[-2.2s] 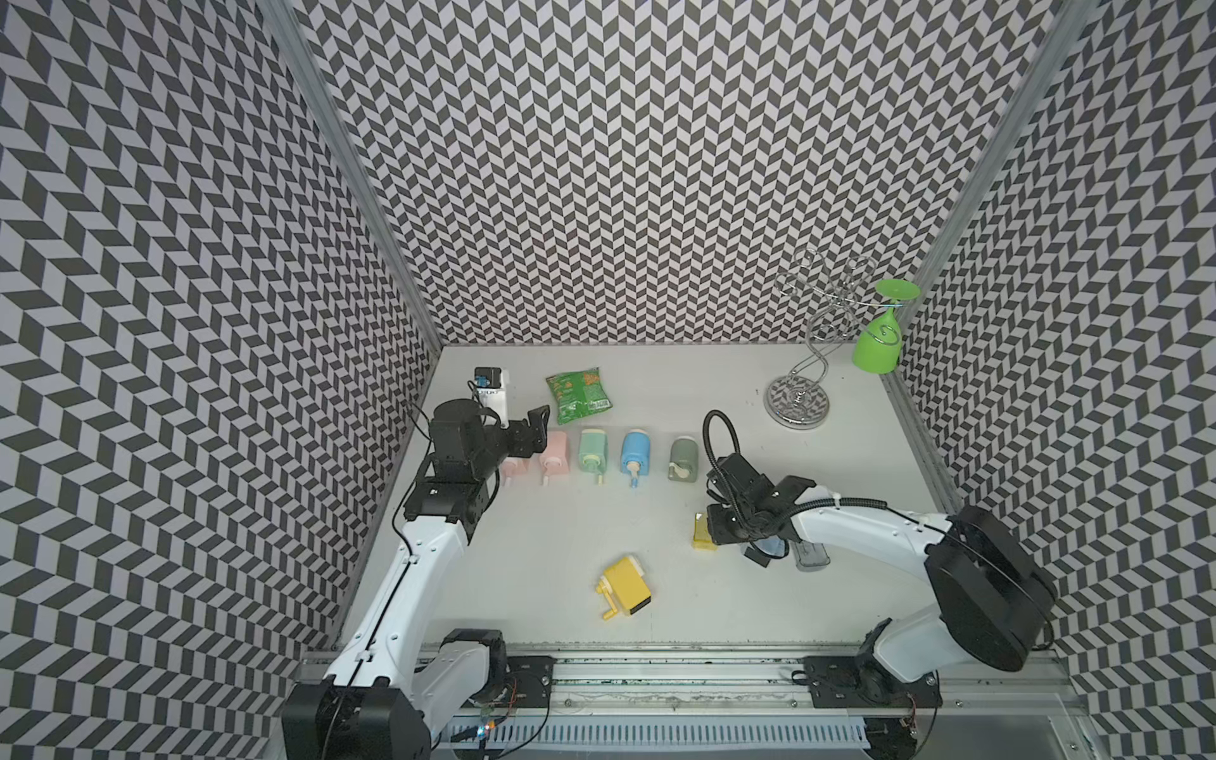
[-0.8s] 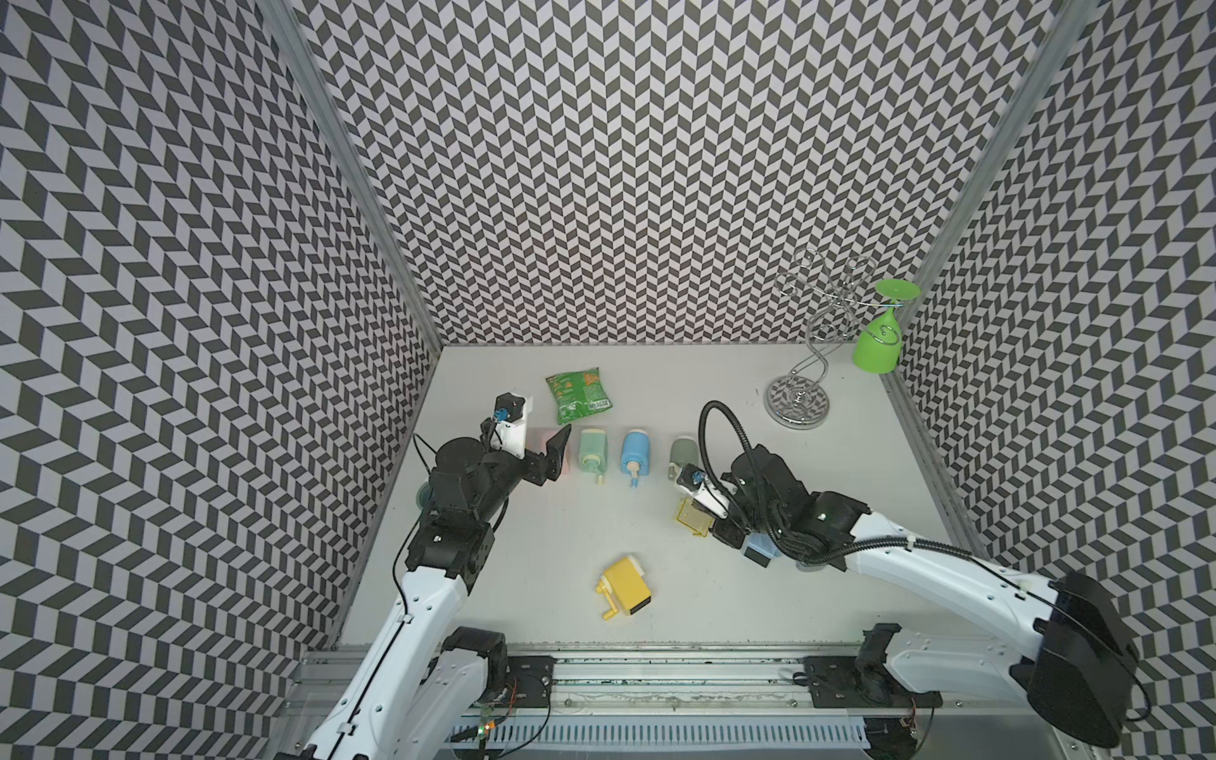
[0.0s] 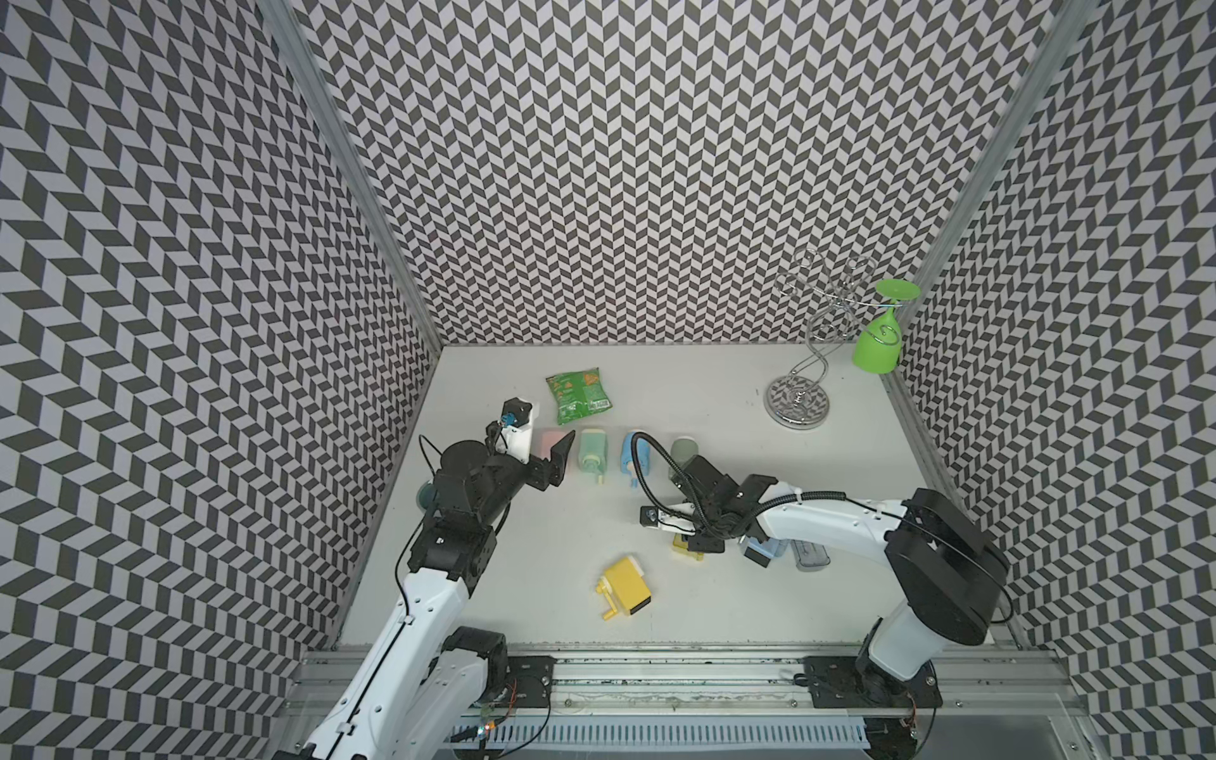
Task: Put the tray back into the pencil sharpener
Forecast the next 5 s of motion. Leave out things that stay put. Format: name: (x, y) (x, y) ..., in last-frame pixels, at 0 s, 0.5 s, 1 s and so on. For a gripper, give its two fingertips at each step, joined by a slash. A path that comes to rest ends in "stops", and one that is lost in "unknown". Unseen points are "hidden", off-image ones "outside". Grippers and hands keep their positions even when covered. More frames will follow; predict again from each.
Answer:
yellow pencil sharpener: (623, 585) (623, 585) (623, 585) (623, 585) (623, 586) (623, 588) (624, 585) (629, 572) (632, 540) (634, 521) (625, 513)
left gripper: (574, 431)/(562, 469) (575, 437)/(563, 475) (579, 444)/(566, 482) (575, 450)/(566, 486) (571, 455)/(566, 491) (569, 459)/(565, 493) (569, 459)/(565, 494) (572, 458)/(568, 492) (589, 461)/(580, 497) (617, 493)/(608, 515) (625, 505)/(617, 524)
right gripper: (684, 538)/(692, 549) (675, 546)/(684, 567) (652, 586)/(652, 614) (636, 580)/(634, 613) (622, 576)/(620, 612) (615, 576)/(623, 613) (619, 572)/(625, 607) (636, 560)/(631, 591) (643, 531)/(632, 564) (647, 519)/(631, 547) (642, 515)/(625, 541)

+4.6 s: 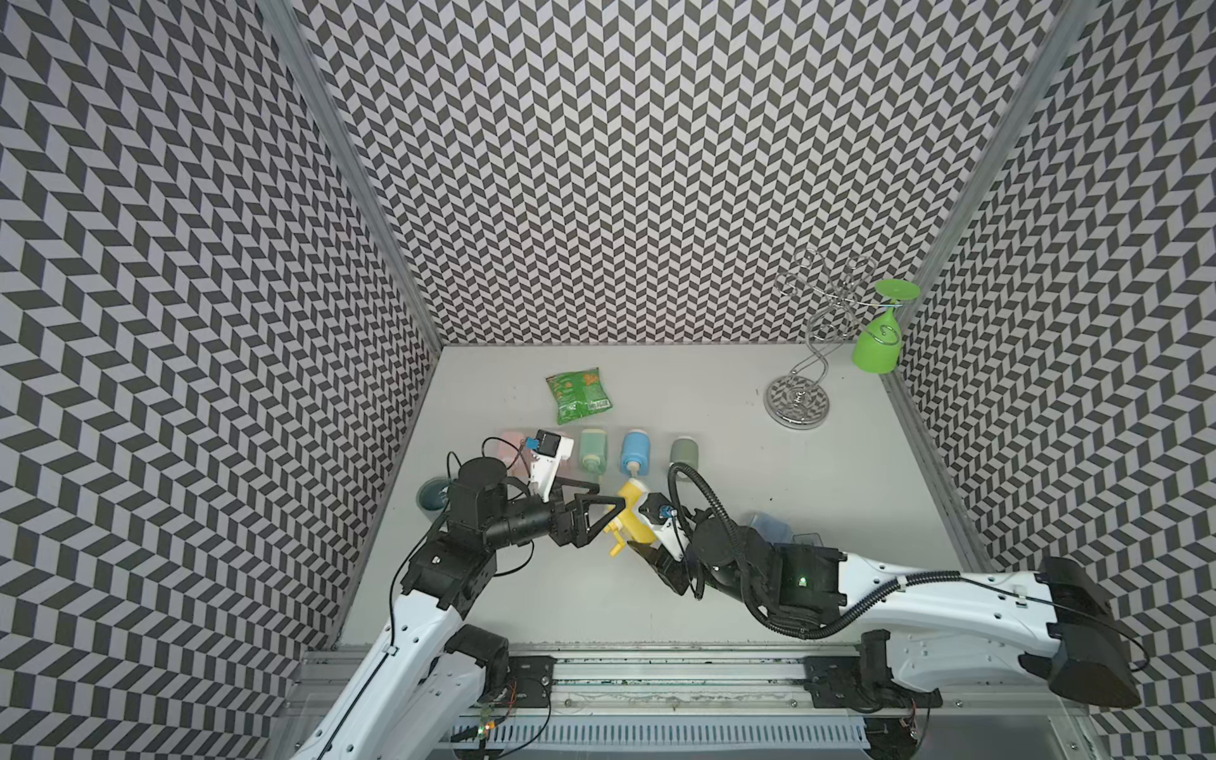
left gripper: (623, 500)/(614, 519) (624, 505)/(617, 525) (619, 505)/(616, 526) (635, 513)/(641, 544) (635, 516)/(642, 547) stops
right gripper: (648, 517)/(631, 543) (642, 515)/(624, 541) (640, 513)/(619, 541) (705, 496)/(714, 526) (700, 508)/(708, 534) (693, 524)/(701, 544) (693, 532)/(699, 547) (692, 532)/(693, 547) (684, 530)/(688, 545) stops

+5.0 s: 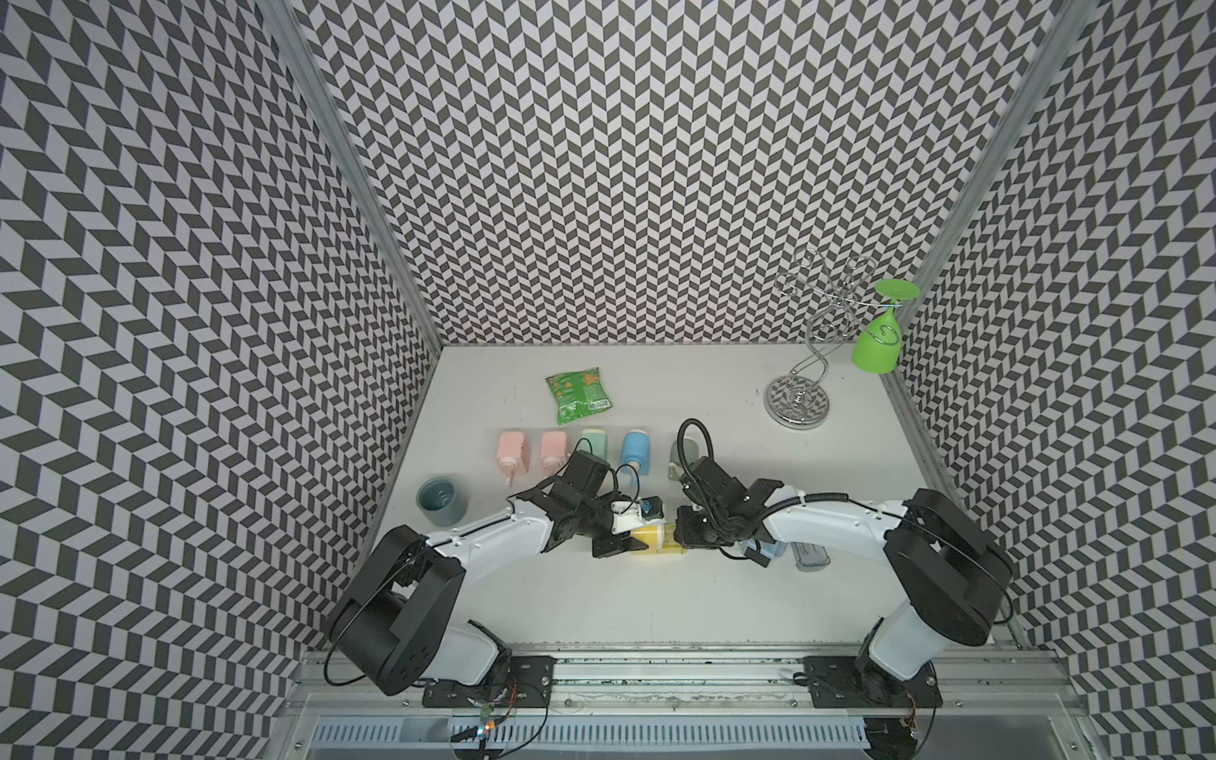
yellow translucent tray: (671, 540) (673, 540) (667, 539) (665, 538) (664, 538) (656, 538) (648, 520) (633, 475) hidden hidden hidden
yellow pencil sharpener: (640, 534) (640, 534) (642, 536) (642, 536) (642, 536) (642, 536) (636, 519) (619, 480) (588, 504) hidden (576, 513)
left gripper: (644, 519)/(648, 547) (644, 519)/(648, 547) (646, 521)/(650, 547) (646, 521)/(650, 547) (646, 521)/(650, 547) (646, 521)/(650, 547) (636, 505)/(646, 531) (607, 469)/(633, 490) (575, 496)/(604, 506) (561, 506)/(593, 510) (562, 500)/(601, 506)
right gripper: (676, 530)/(682, 545) (678, 530)/(684, 545) (673, 530)/(679, 544) (678, 522)/(685, 539) (684, 533)/(688, 548) (671, 536)/(676, 549) (678, 528)/(685, 544) (701, 503)/(718, 532) stops

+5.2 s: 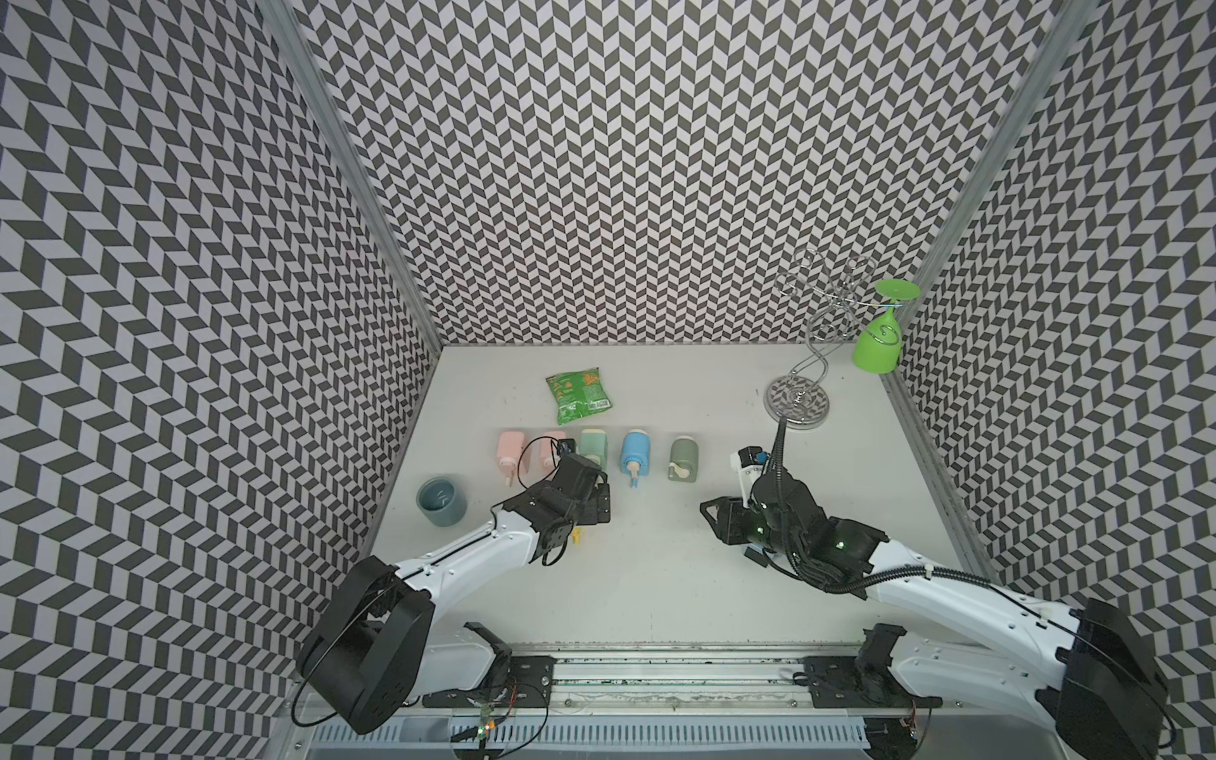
grey translucent tray: hidden hidden (809, 553) (809, 553) (809, 553) (808, 556) (810, 520) (766, 487) (692, 522) (692, 546) (699, 551)
left gripper: (562, 498)/(606, 505) (582, 472)/(597, 500) (602, 452)/(599, 494) (612, 450)/(604, 492) (614, 452)/(606, 494) (614, 452)/(606, 494) (610, 451)/(605, 492) (600, 446)/(601, 486) (588, 440)/(592, 481) stops
right gripper: (701, 505)/(718, 534) (738, 499)/(748, 525) (769, 500)/(777, 522) (798, 526)/(806, 541) (813, 551)/(823, 564) (813, 552)/(823, 566) (817, 521)/(825, 533) (775, 487)/(779, 501) (698, 513)/(702, 530) (691, 538)/(700, 553) (703, 527)/(711, 547)

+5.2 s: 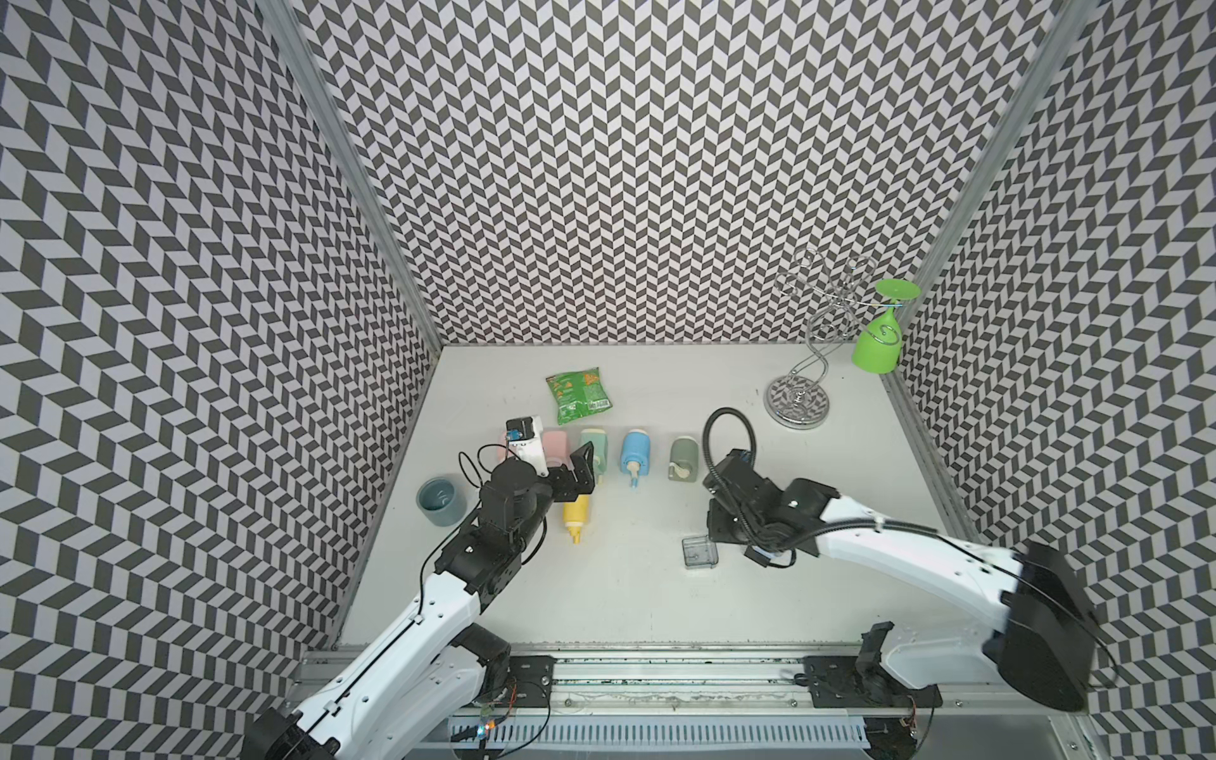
blue pencil sharpener: (764, 538) (764, 538) (764, 538) (764, 538) (764, 538) (764, 494) (722, 454) (681, 452) (670, 449) (661, 455) (630, 491)
left gripper: (591, 443)/(593, 484) (595, 441)/(597, 483) (595, 441)/(597, 483) (593, 441)/(595, 483) (587, 439)/(589, 481) (608, 433)/(600, 475) (660, 410)/(632, 449) (685, 414)/(656, 445) (679, 439)/(656, 461) (667, 451)/(647, 472) (624, 480)/(644, 506)
right gripper: (709, 517)/(714, 540) (745, 522)/(752, 543) (743, 534)/(764, 557) (745, 532)/(768, 559) (747, 530)/(768, 557) (754, 498)/(758, 521) (723, 463)/(709, 480) (693, 461)/(669, 478) (679, 457)/(656, 476) (672, 463)/(647, 483) (697, 485)/(713, 529)

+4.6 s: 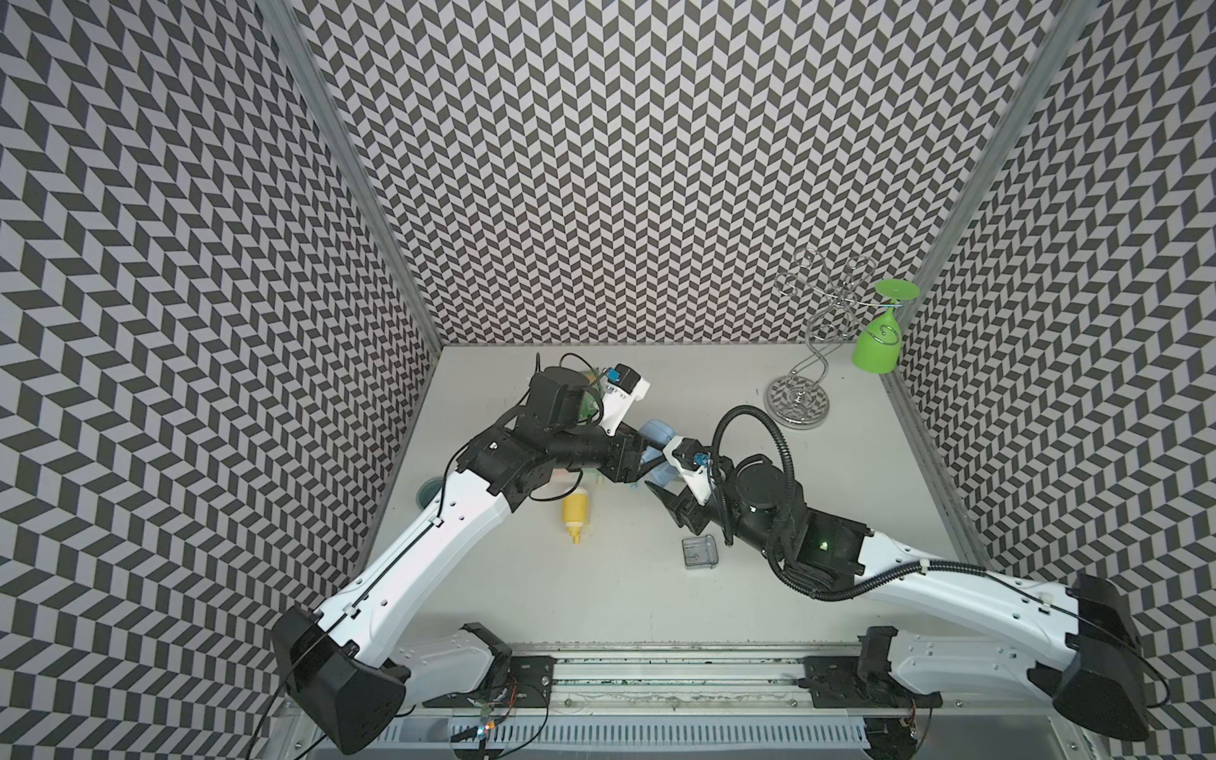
blue pencil sharpener: (659, 456) (625, 496) (650, 553) (656, 553) stops
left gripper: (665, 452)/(646, 473) (617, 484)/(644, 511) (656, 538)/(661, 572) (662, 539)/(666, 570) stops
right gripper: (671, 464)/(646, 484) (701, 488)/(724, 536) (728, 521)/(739, 547) (715, 533)/(722, 554) (706, 537)/(711, 555) (701, 539)/(707, 556) (696, 541)/(703, 557) stops

